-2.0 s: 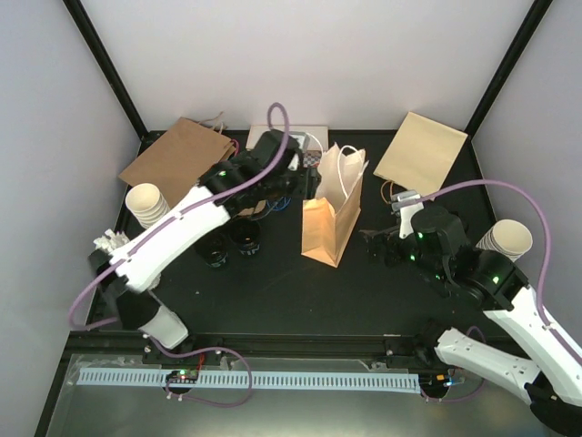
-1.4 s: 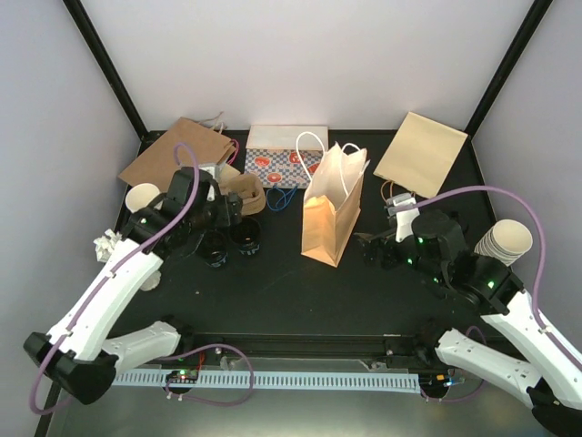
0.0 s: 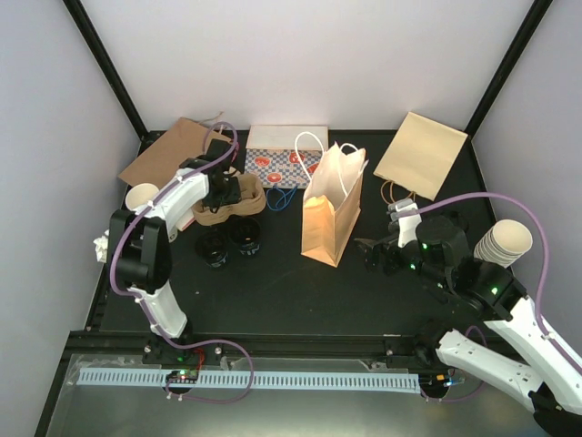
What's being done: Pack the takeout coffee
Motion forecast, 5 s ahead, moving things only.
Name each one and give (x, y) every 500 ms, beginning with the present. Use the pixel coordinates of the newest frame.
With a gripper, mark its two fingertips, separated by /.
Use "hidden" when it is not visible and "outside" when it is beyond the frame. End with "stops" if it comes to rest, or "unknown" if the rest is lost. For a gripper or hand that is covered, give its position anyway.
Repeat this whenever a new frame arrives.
brown pulp cup carrier: (228, 199) (228, 196) (231, 199) (247, 249) (272, 284) (294, 290) (297, 292) (296, 291) (295, 291) (296, 291) (306, 295)
robot's left gripper: (221, 201)/(231, 199) (218, 193)/(227, 191) (216, 189)/(225, 187) (236, 258)/(243, 258) (267, 291)/(274, 291) (274, 287)/(299, 285) (250, 270)/(274, 266) (243, 276)/(265, 272) (251, 280)/(271, 277) (262, 283)/(278, 282) (268, 301)/(282, 300)
robot's right gripper: (355, 241)/(389, 226) (354, 243)/(387, 228) (353, 243)/(387, 228) (352, 248)/(385, 235) (350, 252)/(382, 243) (349, 257)/(382, 249) (337, 272)/(369, 265) (304, 290)/(337, 285) (290, 294)/(322, 293) (290, 290)/(322, 289) (293, 288)/(325, 283)

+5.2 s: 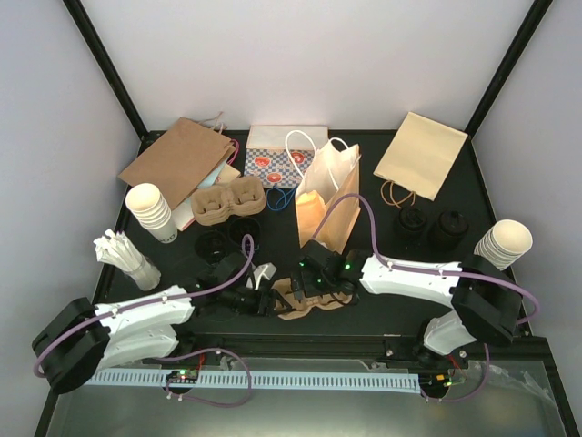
robot's left gripper: (277, 309)/(290, 309) (274, 309)/(292, 309) (262, 301)/(282, 300) (256, 297)/(277, 297) (253, 289)/(274, 290) (248, 274)/(270, 275) stops
robot's right gripper: (292, 287)/(324, 280) (298, 297)/(326, 289) (301, 297)/(321, 291) (306, 295)/(318, 291) (308, 286)/(321, 281) (313, 269)/(327, 264) (301, 295)/(322, 283) (297, 303)/(317, 292) (299, 306)/(315, 297) (302, 302)/(312, 296) (300, 288)/(310, 282)

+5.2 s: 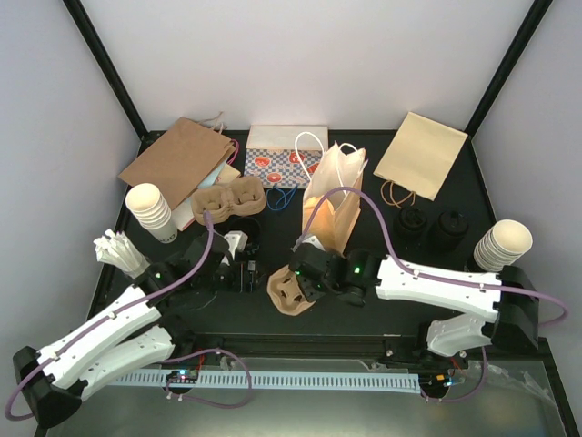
brown pulp cup carrier: (307, 284) (324, 263) (338, 250) (341, 253) (342, 238) (374, 206) (395, 201) (408, 199) (411, 195) (422, 178) (411, 183)
tan paper bag with white handles: (333, 205) (333, 205) (333, 205) (333, 205) (333, 205) (333, 205) (333, 205) (333, 205) (330, 209) (321, 221) (320, 226)
robot's left gripper: (244, 272)/(267, 274) (245, 263)/(268, 266) (247, 252)/(271, 256) (248, 250)/(272, 254) (256, 232)/(280, 238) (285, 193)/(309, 199) (302, 175)/(328, 182) (307, 171)/(326, 177) (312, 175)/(313, 175) (304, 180)/(304, 181) (314, 202)/(314, 202)
robot's right gripper: (302, 280)/(312, 274) (319, 262)/(330, 256) (336, 246)/(348, 240) (336, 251)/(347, 245) (336, 234)/(348, 227) (367, 197)/(381, 193) (397, 189)/(413, 186) (398, 193)/(414, 190) (398, 193)/(414, 190) (416, 169)/(433, 167) (410, 163)/(426, 161)

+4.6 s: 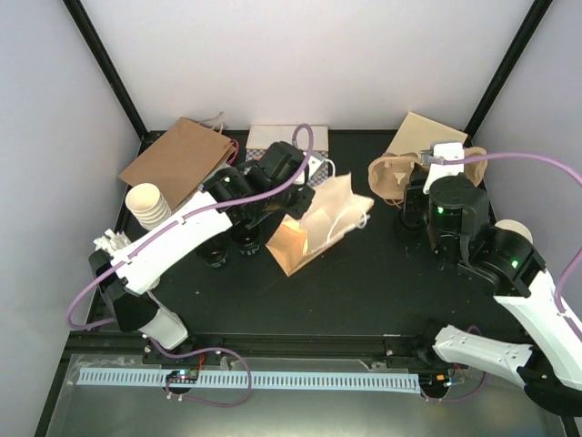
brown pulp cup carrier: (426, 173) (406, 186) (386, 199) (373, 220) (375, 212) (379, 188) (376, 176) (353, 203) (336, 217) (332, 228) (340, 223)
robot's left gripper: (306, 193)/(306, 193) (314, 202)/(314, 202) (313, 200)/(313, 200) (312, 197)/(312, 197) (312, 196)/(312, 197) (311, 194)/(311, 194) (311, 193)/(311, 193) (313, 192)/(313, 193) (313, 192)/(313, 193) (312, 194)/(312, 195) (313, 202)/(313, 203)
robot's right gripper: (418, 164)/(435, 163) (401, 169)/(416, 166) (377, 192)/(390, 187) (365, 211)/(376, 206) (369, 204)/(379, 199) (365, 180)/(376, 176) (372, 164)/(382, 162) (351, 192)/(359, 188) (332, 207)/(339, 202) (326, 222)/(332, 217) (337, 213)/(344, 209)

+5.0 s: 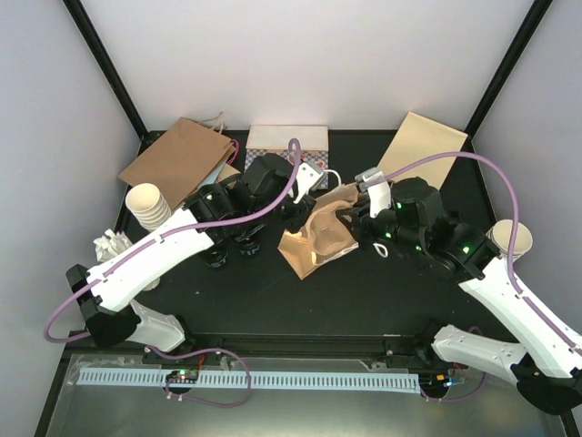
brown pulp cup carrier: (340, 223) (346, 224) (349, 226) (345, 233) (341, 240) (340, 243) (340, 248) (340, 254) stops
tan paper bag with white handles: (323, 231) (322, 230) (321, 231) (321, 234) (320, 236) (320, 236) (321, 240) (323, 248) (335, 253) (342, 253) (343, 252)
robot's left gripper: (313, 203)/(313, 203) (316, 208)/(316, 208) (317, 209)/(317, 209) (317, 210)/(318, 210) (325, 215)/(325, 215) (333, 217)/(333, 217) (342, 222)/(342, 222) (344, 227)/(344, 227) stops
robot's right gripper: (338, 212)/(345, 208) (346, 212)/(353, 208) (350, 215)/(357, 211) (342, 233)/(349, 229) (340, 230)/(348, 225) (339, 229)/(348, 223) (340, 234)/(347, 226) (338, 243)/(345, 235) (336, 251)/(342, 243) (339, 251)/(345, 245) (335, 253)/(342, 248)

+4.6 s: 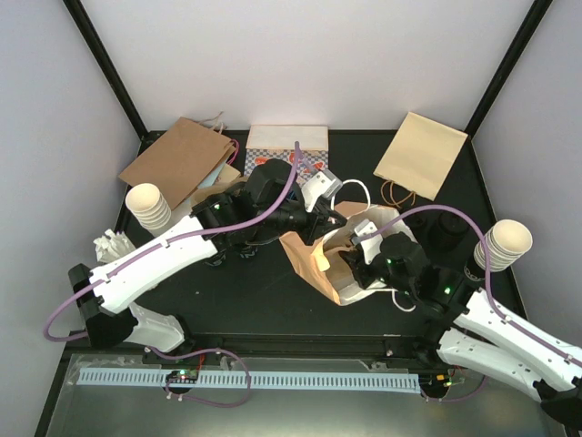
brown pulp cup carrier: (342, 259) (339, 258) (337, 257) (334, 257) (336, 256) (332, 256) (329, 257) stops
tan paper bag with white handles: (344, 252) (343, 252) (341, 253) (338, 254) (341, 252) (337, 250) (333, 249) stops
robot's left gripper: (344, 221)/(344, 221) (346, 227)/(347, 227) (351, 228)/(351, 229) (346, 230)/(346, 230) (327, 219)/(328, 219) (321, 218)/(321, 218) (311, 221)/(312, 221) (304, 220)/(307, 222) (303, 234)/(313, 244) (328, 266)/(334, 275) (336, 270)/(343, 279)
robot's right gripper: (340, 252)/(347, 246) (335, 255)/(341, 249) (335, 256)/(341, 251) (335, 261)/(340, 257) (340, 255)/(346, 252) (341, 262)/(347, 259) (329, 264)/(334, 259) (325, 264)/(331, 259) stops

